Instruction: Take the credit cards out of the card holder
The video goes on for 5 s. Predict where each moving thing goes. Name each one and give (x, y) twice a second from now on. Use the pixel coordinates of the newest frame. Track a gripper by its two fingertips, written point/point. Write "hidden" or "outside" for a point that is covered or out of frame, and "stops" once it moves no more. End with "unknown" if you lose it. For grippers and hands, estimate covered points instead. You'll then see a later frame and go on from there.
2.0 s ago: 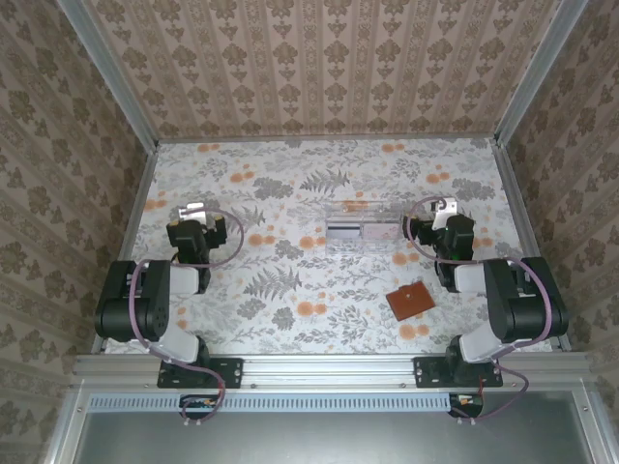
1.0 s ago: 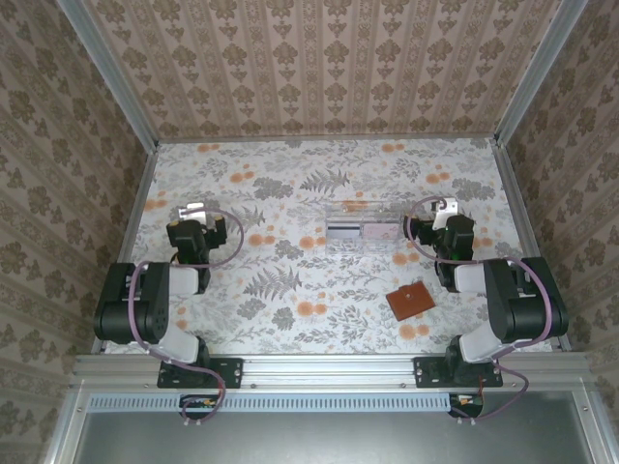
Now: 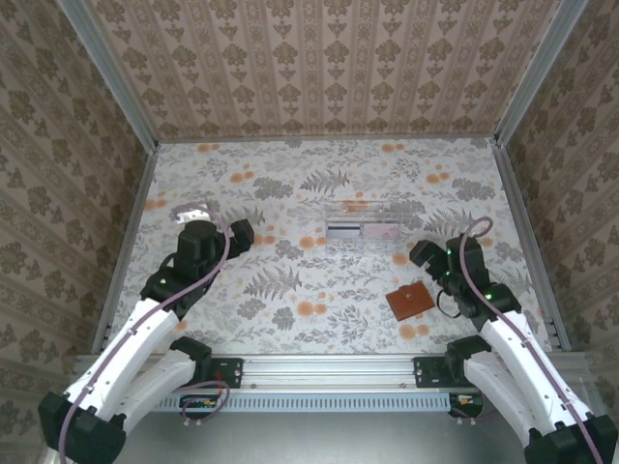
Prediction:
brown leather card holder: (410, 301) (403, 297) (395, 292) (388, 290) (369, 291) (335, 295) (336, 289) (338, 282) (338, 279) (338, 278) (329, 280)
robot's left gripper: (208, 235)/(242, 224) (216, 240)/(251, 232) (218, 242)/(253, 234) (224, 241)/(260, 235) (224, 242)/(260, 236) (224, 242)/(260, 236) (226, 248)/(261, 242) (238, 255)/(273, 251) (242, 257)/(276, 254) (246, 258)/(281, 256) (262, 264)/(288, 261)
robot's right gripper: (419, 250)/(446, 271) (397, 294)/(429, 311) (345, 292)/(376, 301) (381, 268)/(416, 277) (355, 291)/(387, 295) (302, 303)/(334, 303) (313, 287)/(343, 283) (337, 274)/(355, 270) (336, 278)/(351, 273) (340, 276)/(345, 274) (335, 276)/(335, 276)

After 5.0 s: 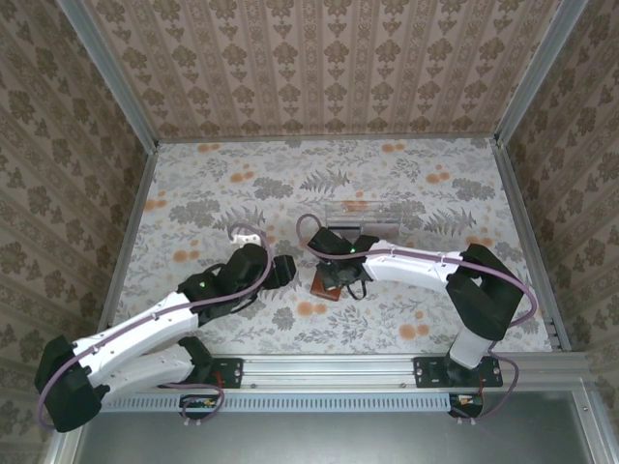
brown leather card holder: (329, 280) (305, 282) (306, 285) (305, 287) (306, 288) (309, 289) (307, 289) stops
robot's left gripper: (264, 266)/(289, 262) (279, 280)/(279, 280) (291, 283)/(291, 283) (294, 287)/(294, 287) (295, 289)/(295, 289) (295, 289)/(295, 289) (283, 286)/(287, 284) (283, 298)/(284, 298) (264, 288)/(272, 284) (249, 292)/(259, 286) (249, 292)/(260, 287)
robot's right gripper: (332, 277)/(333, 276) (310, 278)/(310, 277) (308, 281)/(308, 281) (306, 282)/(307, 281) (305, 281)/(306, 281) (300, 270)/(301, 270) (311, 276)/(329, 274) (296, 271)/(313, 270) (300, 280)/(317, 273) (295, 287)/(309, 277) (300, 288)/(309, 280)

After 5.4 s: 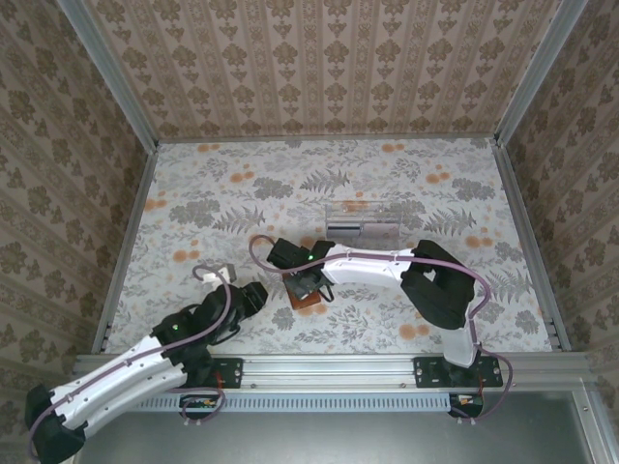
brown leather card holder: (303, 290) (299, 291) (297, 291) (296, 289) (300, 288) (308, 288) (312, 288) (314, 288) (314, 288) (314, 287) (319, 288)
robot's left gripper: (252, 293)/(262, 287) (281, 290)/(281, 289) (283, 284)/(288, 281) (260, 286)/(278, 277) (258, 289)/(278, 280) (273, 288)/(286, 283) (301, 286)/(309, 284) (320, 286)/(330, 284) (315, 279)/(330, 277) (283, 284)/(298, 281) (283, 287)/(294, 284)
robot's right gripper: (304, 283)/(304, 282) (303, 285)/(304, 284) (312, 273)/(313, 273) (299, 267)/(300, 266) (305, 265)/(306, 265) (349, 273)/(350, 273) (350, 274)/(351, 274) (348, 272)/(355, 272) (345, 271)/(359, 271) (320, 271)/(341, 267) (336, 280)/(345, 278)

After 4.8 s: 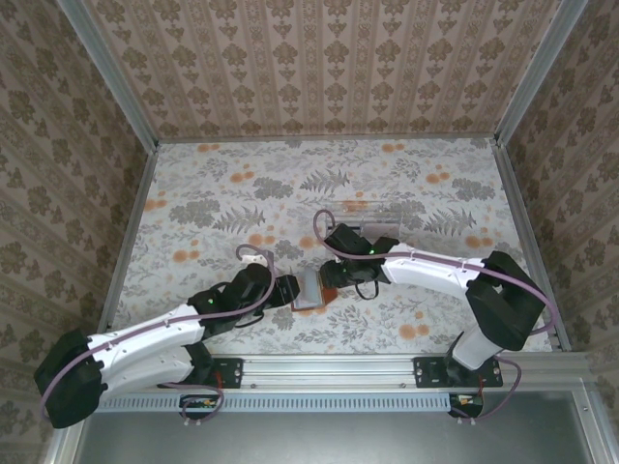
robot's left gripper: (281, 286)/(295, 283) (293, 288)/(296, 288) (296, 279)/(301, 278) (312, 287)/(314, 287) (315, 290)/(317, 290) (321, 292)/(321, 292) (325, 292)/(325, 292) (324, 291)/(324, 291) (299, 288)/(300, 288) (297, 295)/(298, 295) (299, 295)/(300, 295)
robot's right gripper: (327, 278)/(341, 275) (341, 285)/(345, 284) (341, 285)/(345, 284) (340, 283)/(345, 282) (340, 270)/(344, 270) (330, 267)/(335, 267) (330, 260)/(336, 260) (330, 272)/(332, 272) (324, 278)/(329, 279) (320, 285)/(327, 285) (320, 288)/(324, 288)

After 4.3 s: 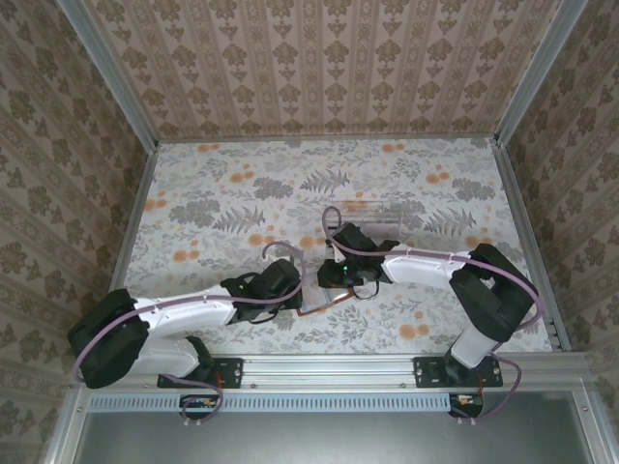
robot's right gripper: (320, 282)/(327, 282) (319, 287)/(325, 287) (322, 288)/(323, 288) (329, 285)/(330, 285) (326, 283)/(331, 283) (325, 287)/(331, 287) (323, 287)/(326, 287) (329, 282)/(329, 282) (334, 279)/(335, 279) (336, 281)/(337, 281) (325, 279)/(330, 280)

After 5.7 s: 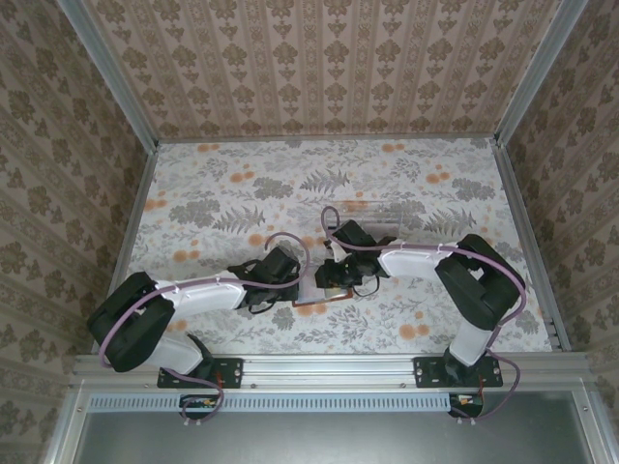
robot's left gripper: (291, 287)/(291, 287) (291, 287)/(291, 287) (291, 287)/(291, 287) (291, 287)/(291, 287) (292, 286)/(292, 286) (292, 286)/(292, 286) (299, 280)/(301, 280) (302, 284)/(303, 284) stops
robot's right gripper: (317, 284)/(326, 285) (319, 286)/(324, 286) (325, 282)/(325, 282) (334, 278)/(334, 278) (335, 277)/(336, 277) (332, 272)/(333, 272) (331, 276)/(331, 276) (324, 277)/(328, 277) stops

